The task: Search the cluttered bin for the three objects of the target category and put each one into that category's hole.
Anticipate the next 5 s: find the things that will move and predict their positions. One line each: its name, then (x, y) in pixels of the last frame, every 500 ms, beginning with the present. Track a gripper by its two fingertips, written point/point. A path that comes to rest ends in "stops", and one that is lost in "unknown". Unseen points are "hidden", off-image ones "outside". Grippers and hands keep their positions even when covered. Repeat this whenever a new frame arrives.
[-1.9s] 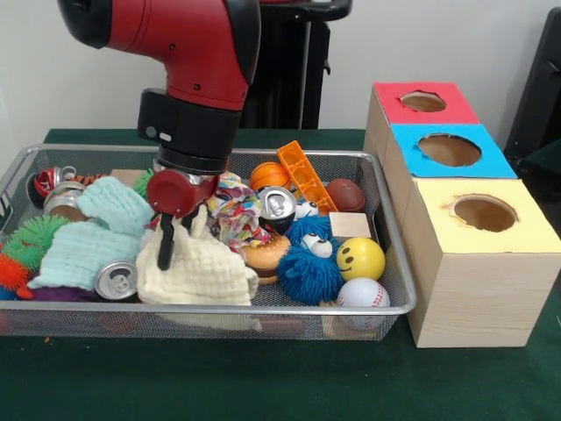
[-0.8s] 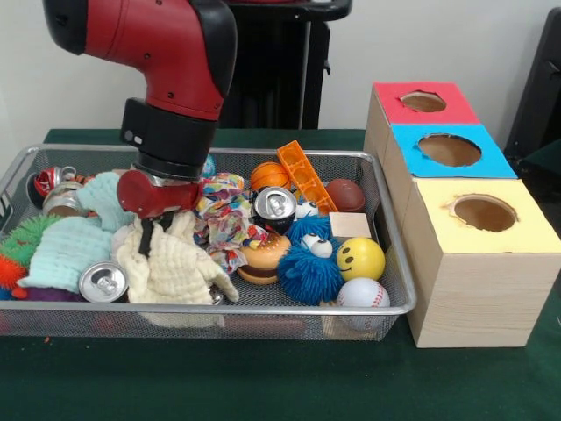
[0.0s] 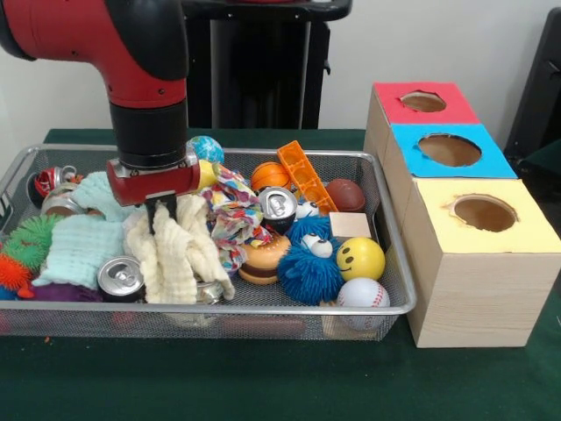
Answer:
cream cloth: (177, 252) (194, 246) (198, 245) (206, 241) (212, 238) (225, 226) (257, 214) (288, 196) (298, 186) (302, 182) (309, 173)
mint green cloth: (87, 232) (102, 232) stops
crumpled colorful paper: (234, 216) (245, 203) (248, 201) (255, 196) (261, 192) (274, 177) (312, 164) (346, 161) (356, 163) (359, 163) (364, 163)
crumpled white paper with colorful dots: (153, 235) (171, 230) (174, 228) (183, 225) (188, 223) (199, 214) (221, 205) (245, 199) (255, 197) (256, 194) (257, 189)
crushed black and red can: (276, 209) (281, 209) (282, 209) (285, 209) (287, 209) (292, 204) (312, 199) (335, 203) (342, 207) stops
silver plastic toy: hidden hidden hidden hidden hidden hidden (213, 206) (200, 211) (191, 214) stops
yellow tennis ball: (200, 176) (215, 171) (217, 170) (227, 170) (237, 170) (243, 163) hidden (238, 161) stops
gripper: (159, 247)/(159, 247) (185, 239)/(185, 239) (190, 237)/(190, 237) (200, 233)/(200, 233) (210, 230)/(210, 230) (223, 219)/(223, 219) (245, 203)/(245, 203) (279, 187)/(279, 187) (291, 178)/(291, 178) (296, 172)/(296, 172) (307, 161)/(307, 161)

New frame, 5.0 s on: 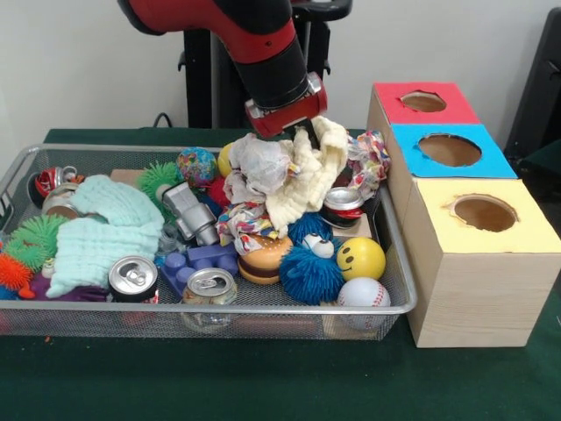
cream cloth: (309, 173) (315, 170) (323, 164) (324, 162) (321, 165) (317, 164) stops
crumpled white paper with colorful dots: (257, 189) (260, 189) (262, 189) (262, 189) (258, 189) (250, 192) (238, 198) (218, 208) (209, 213) stops
gripper: (309, 160)/(309, 160) (318, 161)/(318, 161) (332, 155)/(307, 166) (330, 151)/(304, 163) (314, 142)/(287, 153) (303, 142)/(274, 152) (290, 147)/(260, 157) (282, 141)/(250, 151) (287, 114)/(255, 125) (275, 109)/(241, 121) (225, 142)/(188, 151)

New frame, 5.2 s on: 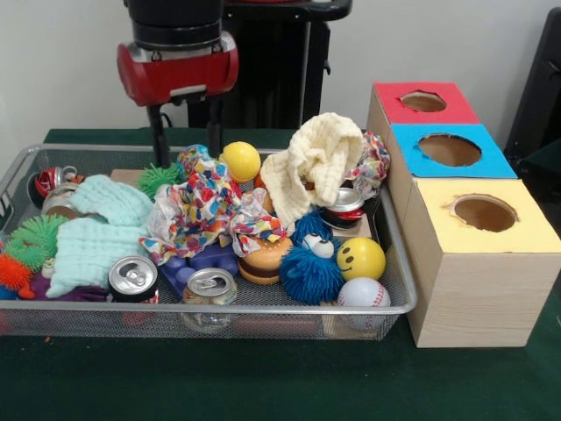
crumpled white paper with colorful dots: (209, 213) (209, 213) (209, 213) (209, 213) (209, 213) (208, 214) (207, 216) (215, 216) (232, 216) (236, 219) (236, 219)
gripper: (209, 156)/(172, 164) (173, 191)/(139, 200) (150, 198)/(119, 206) (149, 199)/(119, 207) (138, 216)/(108, 224) (132, 240)/(103, 248) (125, 240)/(93, 247) (149, 223)/(118, 230) (193, 214)/(163, 224) (200, 232)/(170, 241) (201, 233)/(171, 242)

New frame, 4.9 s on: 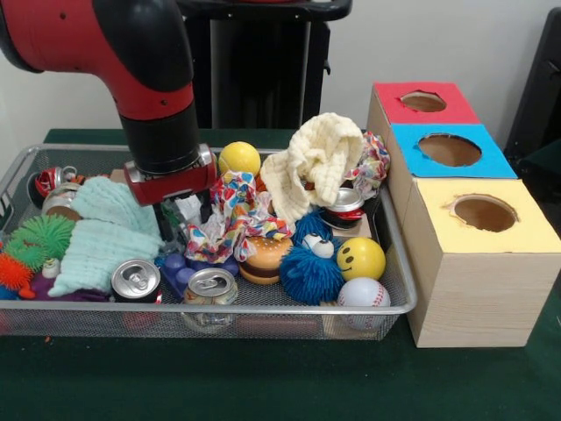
cream cloth: (313, 163) (313, 163) (313, 163) (313, 163) (314, 163) (317, 162) (319, 160) (321, 158) (323, 155) stops
crumpled white paper with colorful dots: (236, 219) (238, 219) (239, 219) (240, 219) (244, 217) (255, 213) (270, 209) (286, 202) (306, 194) (307, 186) (300, 180)
silver plastic toy: (196, 218) (201, 219) (202, 220) (202, 220) (205, 220) (215, 218) (228, 218) (227, 220) (207, 227) stops
gripper: (200, 233)/(171, 242) (206, 235)/(177, 244) (208, 234)/(179, 243) (208, 235)/(179, 244) (219, 233)/(191, 241) (232, 230)/(205, 238) (244, 228)/(217, 237) (271, 219)/(244, 230) (297, 206)/(271, 217) (304, 196)/(277, 208) (296, 165)/(268, 177)

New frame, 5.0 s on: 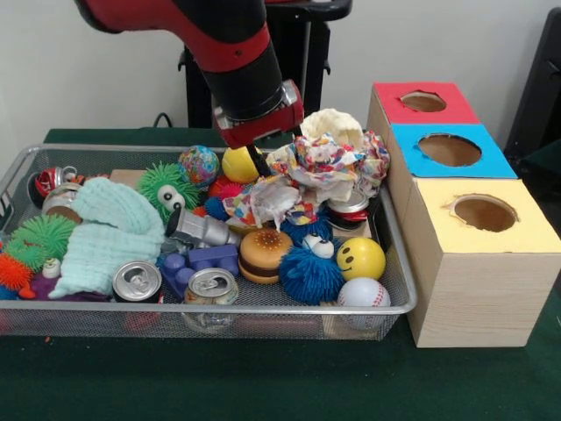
mint green cloth: (110, 236) (110, 236) (110, 236) (110, 236) (110, 236) (110, 236) (110, 236) (109, 236) (104, 236) (100, 237) (96, 238)
crumpled white paper with colorful dots: (300, 180) (290, 196) (301, 223) (311, 228) stops
gripper: (298, 171)/(270, 182) (275, 147)/(247, 158) (239, 152)/(211, 162) (213, 169)/(184, 178) (192, 191)/(162, 198) (172, 210)/(140, 216) (178, 246)/(149, 252) (196, 261)/(170, 268) (169, 264)/(144, 270) (137, 263)/(111, 268) (121, 273)/(96, 278)

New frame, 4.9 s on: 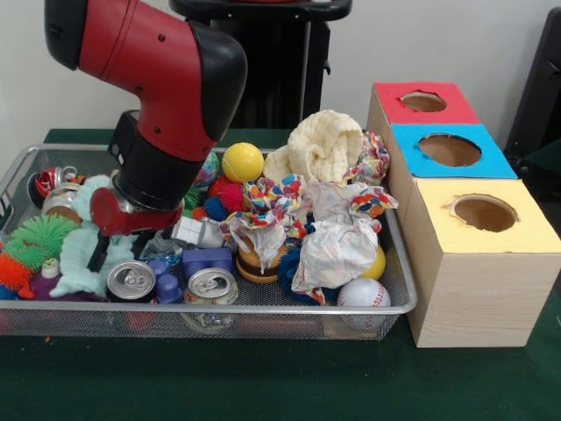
cream cloth: (317, 154) (317, 154) (317, 154) (317, 154) (317, 154) (317, 154) (319, 154) (327, 153) stops
mint green cloth: (95, 238) (102, 237) (108, 230) (126, 214) (149, 195) (164, 186) (198, 179) (235, 168) (251, 161) (247, 166) (238, 175)
gripper: (121, 270)/(96, 275) (107, 284)/(107, 284) (120, 253)/(120, 253) (154, 207)/(154, 207) (174, 191)/(174, 191) (197, 190)/(197, 190) (244, 179)/(244, 179) (287, 172)/(287, 172) (303, 169)/(303, 169) (303, 186)/(290, 189) (298, 199)/(269, 204)

